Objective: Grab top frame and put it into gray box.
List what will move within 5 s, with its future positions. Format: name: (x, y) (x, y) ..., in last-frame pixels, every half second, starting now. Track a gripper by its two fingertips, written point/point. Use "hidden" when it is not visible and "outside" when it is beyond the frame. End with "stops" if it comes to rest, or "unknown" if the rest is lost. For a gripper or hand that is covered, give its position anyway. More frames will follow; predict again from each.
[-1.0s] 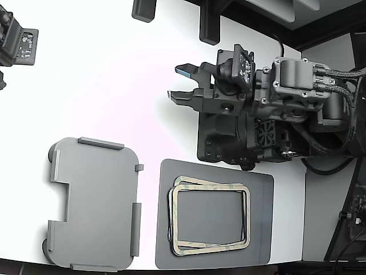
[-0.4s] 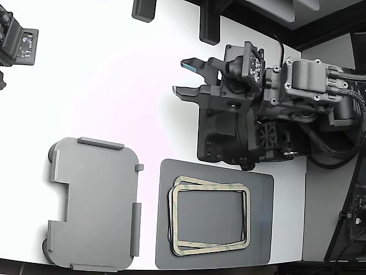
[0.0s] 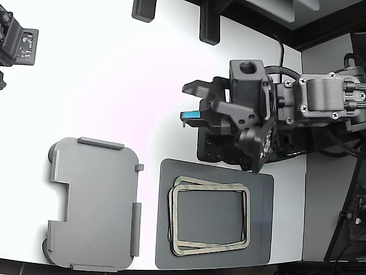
right gripper: (184, 89)/(181, 116) (194, 184)/(196, 167) (214, 227)/(212, 202) (224, 242)/(222, 218) (232, 256)/(231, 233) (233, 260)/(233, 239) (233, 260)/(233, 241) (230, 257)/(231, 241) (229, 254)/(229, 242) (228, 251)/(228, 243) (232, 249)/(232, 244)

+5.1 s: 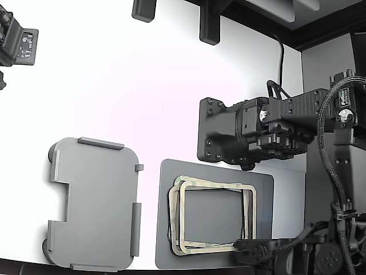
beige rectangular frame: (218, 217) (214, 218) (193, 239) (146, 221) (98, 203) (99, 206) (99, 206) (97, 205) stops
right gripper: (234, 249)/(233, 244) (210, 262)/(210, 257) (177, 231)/(175, 225) (155, 207)/(154, 206) (133, 182)/(133, 187) (132, 184)/(132, 189) (131, 184)/(131, 189) (130, 183)/(130, 188) (129, 182)/(129, 187) (128, 180)/(128, 187) (125, 175)/(127, 188)

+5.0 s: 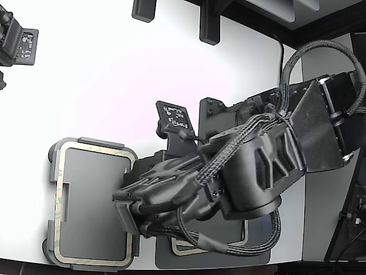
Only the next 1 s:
right gripper: (125, 175)/(127, 188) (146, 107)/(141, 124) (163, 52)/(152, 72)

